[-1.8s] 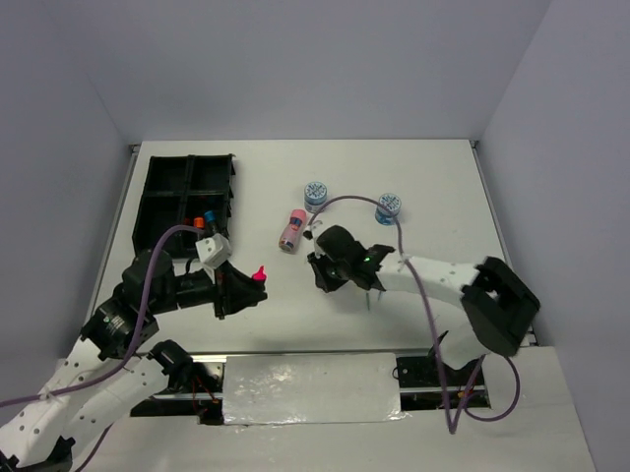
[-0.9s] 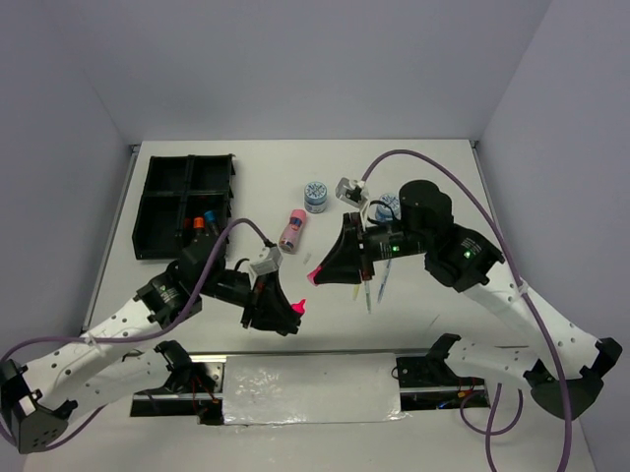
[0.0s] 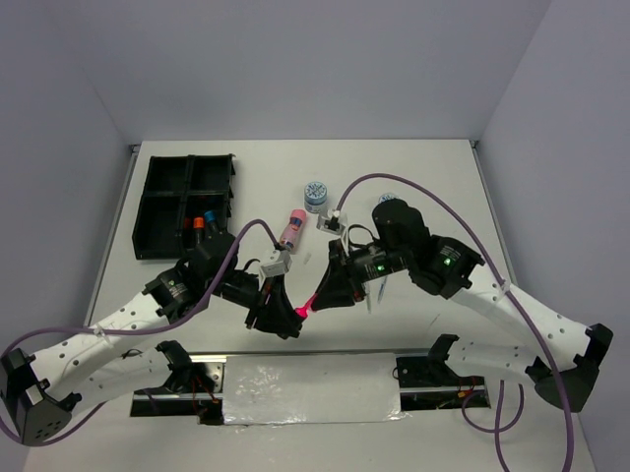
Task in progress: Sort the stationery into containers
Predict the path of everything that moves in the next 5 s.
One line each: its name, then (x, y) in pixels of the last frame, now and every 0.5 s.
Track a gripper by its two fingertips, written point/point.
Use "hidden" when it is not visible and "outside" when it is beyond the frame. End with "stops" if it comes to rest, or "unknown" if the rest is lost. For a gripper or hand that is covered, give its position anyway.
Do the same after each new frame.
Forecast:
pink highlighter with black body: (291, 320) (291, 322) (287, 333) (273, 342) (267, 334) (264, 326) (273, 306) (281, 260) hidden hidden (207, 235)
pink highlighter cap: (310, 303) (303, 310) (296, 321) (283, 329) (273, 319) (268, 308) (273, 290) (280, 245) hidden hidden (207, 222)
robot's left gripper: (301, 327)/(300, 334) (301, 330)/(300, 336) (295, 340)/(293, 346) (281, 346)/(280, 352) (275, 338)/(274, 343) (273, 331)/(273, 337) (278, 315)/(278, 321) (290, 262)/(292, 269) (210, 207)/(216, 207) (208, 225)/(214, 224) (185, 215)/(218, 212)
robot's right gripper: (310, 305)/(311, 300) (303, 310)/(304, 306) (296, 323)/(296, 318) (284, 331)/(283, 327) (271, 324)/(270, 320) (266, 320)/(265, 315) (265, 313)/(263, 298) (299, 259)/(312, 242) (334, 252)/(360, 239) (338, 263)/(365, 250) (338, 262)/(367, 252)

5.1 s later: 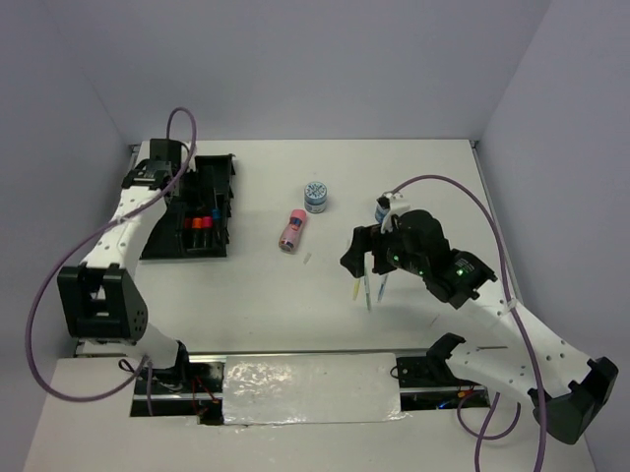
thin yellow pen: (359, 276) (359, 276) (358, 276) (354, 274) (352, 273) (378, 256) (390, 270) (393, 273) (395, 277) stops
robot's left gripper: (181, 209)/(215, 206) (159, 225)/(194, 212) (170, 230)/(204, 220) (174, 230)/(207, 221) (192, 230)/(225, 224) (298, 250)/(325, 258) (302, 251)/(327, 258) (333, 231)/(356, 236) (335, 243)/(352, 247) (339, 243)/(349, 246) (343, 245)/(347, 246)
robot's right gripper: (342, 259)/(372, 251) (360, 276)/(380, 278) (354, 278)/(366, 280) (351, 277)/(359, 278) (349, 272)/(352, 273) (378, 262)/(381, 262) (389, 276)/(392, 276) stops

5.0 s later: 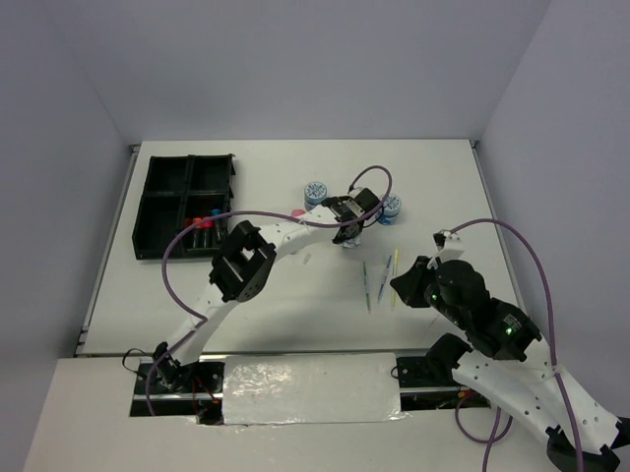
thin yellow pen: (394, 279) (371, 281) (345, 281) (335, 279) (335, 277) (335, 276) (333, 273) stops
clear pen cap: (348, 245) (335, 247) (331, 231) (328, 226) stops
robot's left gripper: (343, 245)/(347, 246) (338, 228)/(342, 229) (332, 229)/(333, 231) (326, 227)/(327, 229) (327, 229)/(328, 232) (328, 229)/(328, 232) (329, 230)/(330, 232) (326, 228)/(327, 230) stops
robot's right gripper: (392, 280)/(394, 280) (370, 282)/(371, 281) (341, 285)/(341, 284) (333, 289)/(333, 287) (332, 282)/(333, 280) (332, 281)/(332, 279) (330, 278)/(330, 276) stops

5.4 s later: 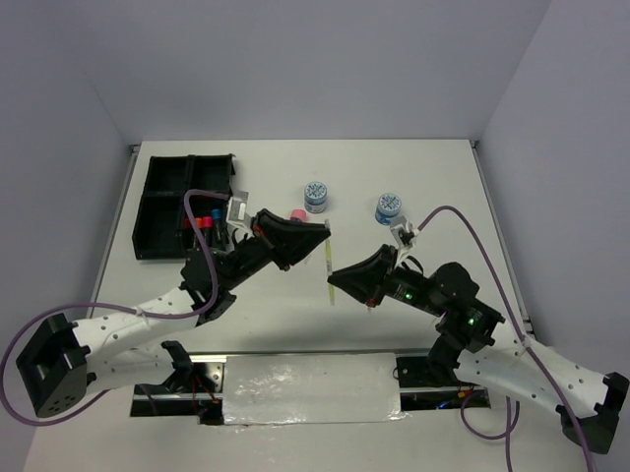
thin yellow pen: (330, 268) (331, 267) (333, 264) (333, 260) (332, 253) (331, 252) (331, 256) (331, 255) (330, 255) (324, 255) (318, 254)
clear pen cap: (327, 225) (325, 227) (324, 229) (325, 226) (326, 221) (328, 221) (329, 226) (330, 225) (328, 225) (320, 226) (309, 226)
robot's left gripper: (327, 227)/(328, 230) (325, 230)/(326, 232) (323, 231)/(324, 233) (325, 230)/(326, 232) (326, 231)/(329, 236) (334, 237)/(334, 240) (336, 249)/(336, 253) (334, 230)/(339, 255) (327, 214)/(334, 232) (333, 222)/(333, 225) (312, 215)/(313, 217)
robot's right gripper: (327, 276)/(328, 274) (329, 274)/(330, 272) (331, 270)/(332, 268) (333, 265)/(334, 263) (331, 258)/(332, 256) (327, 256)/(328, 254) (313, 264)/(317, 255) (315, 259)/(316, 256) (312, 264)/(313, 261) (311, 262)/(313, 259) (303, 251)/(304, 248)

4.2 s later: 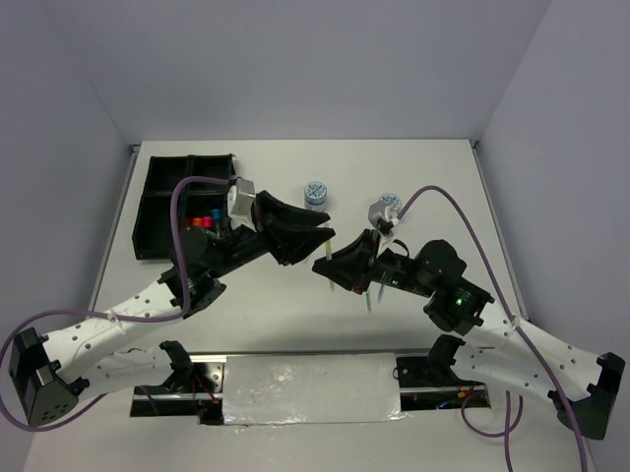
thin yellow pen: (329, 256) (322, 255) (316, 253) (313, 252) (315, 251) (232, 206) (169, 213) (160, 228) stops
clear pen cap: (327, 225) (316, 226) (306, 227) (301, 226) (305, 225) hidden hidden (156, 216) hidden hidden hidden
thin green pen: (367, 287) (367, 287) (367, 287) (367, 287) (367, 287) (367, 287) (367, 287) (367, 287) (367, 287) (372, 282) (388, 266)
robot's left gripper: (328, 215)/(333, 230) (328, 220)/(329, 222) (307, 215)/(308, 218) (306, 220)/(319, 231) (317, 236)/(318, 237) (249, 180)/(251, 180) (156, 200)/(158, 200) (142, 212)/(158, 208) (134, 200)/(169, 187) (163, 248)/(199, 239) (173, 246)/(208, 239)
robot's right gripper: (312, 264)/(313, 261) (310, 257)/(312, 254) (298, 249)/(299, 246) (296, 259)/(297, 256) (299, 259)/(300, 255) (318, 250)/(339, 232) (344, 264)/(366, 244) (350, 271)/(372, 250) (347, 263)/(376, 258) (362, 281)/(377, 282) (363, 283)/(363, 283)

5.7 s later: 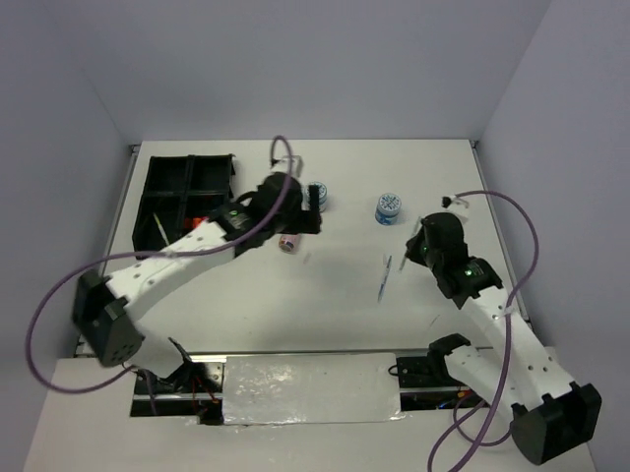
thin green pen: (409, 244) (421, 249) (431, 253) (428, 254) (426, 255) (424, 257) (423, 257) (422, 257) (423, 259) stops
robot's left gripper: (287, 218)/(321, 219) (365, 240)/(388, 241) (373, 248)/(391, 250) (371, 250)/(388, 252) (372, 251)/(387, 253) (364, 253)/(376, 254) (355, 256)/(376, 257) (357, 250)/(377, 243) (367, 253)/(387, 253) (367, 251)/(377, 266) (378, 253)/(382, 266)
robot's right gripper: (411, 243)/(411, 243) (440, 249)/(440, 249) (431, 253)/(431, 253) (428, 254)/(428, 254) (426, 255)/(426, 255) (425, 255)/(425, 256) (421, 256)/(421, 256) (421, 255)/(421, 255) (430, 253)/(430, 253) stops

